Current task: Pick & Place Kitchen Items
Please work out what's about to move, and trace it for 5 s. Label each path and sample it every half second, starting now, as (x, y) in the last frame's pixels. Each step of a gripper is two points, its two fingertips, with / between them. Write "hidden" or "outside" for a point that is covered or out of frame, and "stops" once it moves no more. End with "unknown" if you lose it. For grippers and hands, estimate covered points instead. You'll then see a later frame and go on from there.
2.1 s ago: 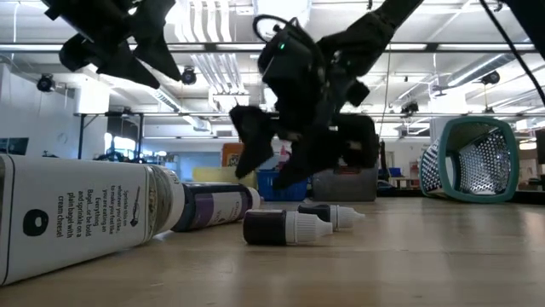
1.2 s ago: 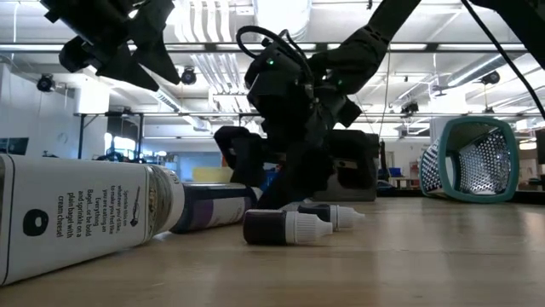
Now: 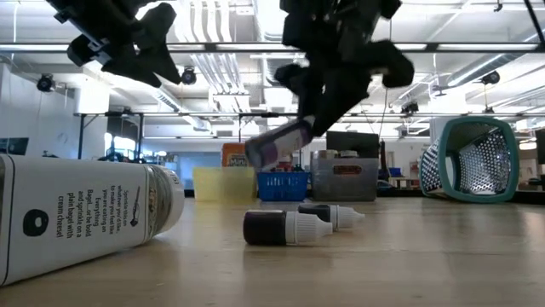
purple food coloring bottle: (279, 142) (322, 141) (355, 136) (371, 150) (375, 169) (374, 173) (373, 173) (369, 173) stops
robot's left gripper: (161, 83)/(180, 80) (162, 79)/(181, 75) (162, 79)/(182, 76) (163, 80)/(183, 76) (163, 82)/(182, 78) (163, 82)/(182, 78) (163, 82)/(182, 78) (162, 83)/(181, 79) (168, 85)/(188, 78) (191, 71)/(208, 44) (173, 45)/outside
robot's right gripper: (314, 135)/(302, 134) (349, 129)/(340, 126) (384, 126)/(371, 123) (380, 134)/(366, 133) (382, 149)/(368, 148) (382, 154)/(366, 153) (386, 151)/(352, 146) (395, 125)/(359, 116) (398, 66)/(381, 55) (417, 47)/(407, 43) (427, 71)/(420, 66)

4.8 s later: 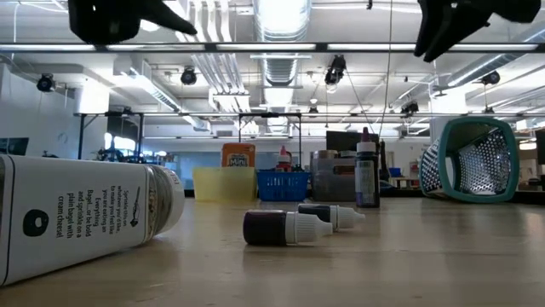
white-labeled bagel seasoning jar: (83, 211) (83, 211) (83, 211) (83, 211) (78, 211) (75, 211) (100, 194) (177, 110) (247, 59) (291, 46) (315, 26)
robot's left gripper: (194, 31)/outside (114, 51)/(158, 23) (94, 90)/(145, 72) (51, 159)/(101, 149) (12, 224)/(67, 222) outside/(38, 256) (86, 221)/(113, 226) (176, 118)/(200, 111) (259, 70)/(272, 53) (297, 67)/(301, 52) (314, 48)/(316, 37)
robot's right gripper: (425, 61)/(417, 56) (438, 94)/(433, 91) (442, 109)/(438, 105) (431, 102)/(424, 96) (430, 101)/(423, 94) (428, 99)/(424, 96) (426, 99)/(423, 97) (422, 100)/(416, 95) (391, 51)/(379, 54) outside outside/(343, 3)

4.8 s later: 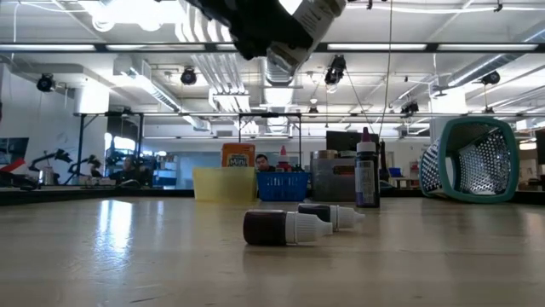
white-labeled bagel seasoning jar: (306, 29) (328, 21) (342, 14) (344, 17) (347, 20) (350, 23) (351, 47) (351, 86) (351, 125) (340, 132) (329, 142)
robot's left gripper: (306, 55)/(309, 43) (327, 48)/(331, 40) (343, 38)/(350, 27) (340, 42)/(347, 31) (340, 42)/(347, 32) (337, 45)/(347, 31) (283, 67)/(298, 63) (262, 80)/(279, 77) (244, 89)/(262, 87) (244, 89)/(262, 88) (240, 97)/(257, 98)
robot's right gripper: outside outside/(340, 6) outside/(338, 17) (352, 5)/(343, 18) (353, 7)/(345, 18) (355, 9)/(346, 19) (362, 41)/(356, 48) (355, 79)/(354, 84) (351, 118)/(350, 119) (334, 125)/(333, 126) (328, 132)/(327, 133)

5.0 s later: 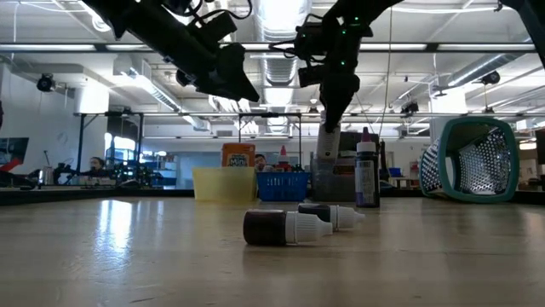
white-labeled bagel seasoning jar: (329, 142) (327, 153) (325, 165) (329, 170) stops
robot's right gripper: (328, 132)/(327, 133) (330, 143)/(328, 144) (325, 156)/(324, 156) (332, 166)/(331, 166) (330, 165)/(327, 164) (325, 137)/(323, 139) (333, 99)/(333, 103) (341, 61)/(340, 65) outside outside outside

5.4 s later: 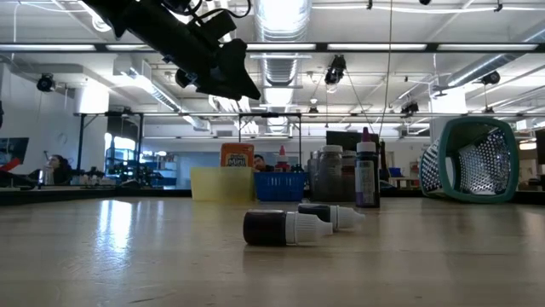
robot's right gripper: outside outside/(489, 44) outside outside/(535, 86) outside outside outside outside outside outside outside

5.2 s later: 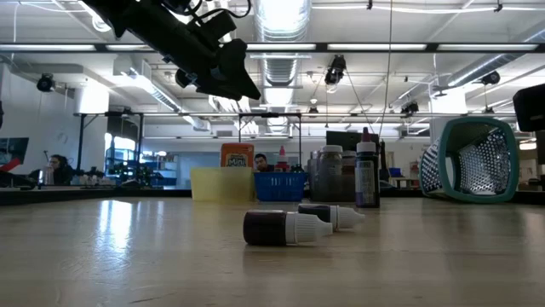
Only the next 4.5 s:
yellow Pops cereal box: hidden hidden hidden hidden (464, 123) (436, 136) (408, 148) (407, 157) (413, 163) (415, 164)
robot's right gripper: outside outside outside outside (445, 110)/(418, 89) (409, 113)/(381, 104) (406, 131)/(377, 123) (410, 138)/(383, 134) (415, 144)/(384, 140) (418, 143)/(379, 138)

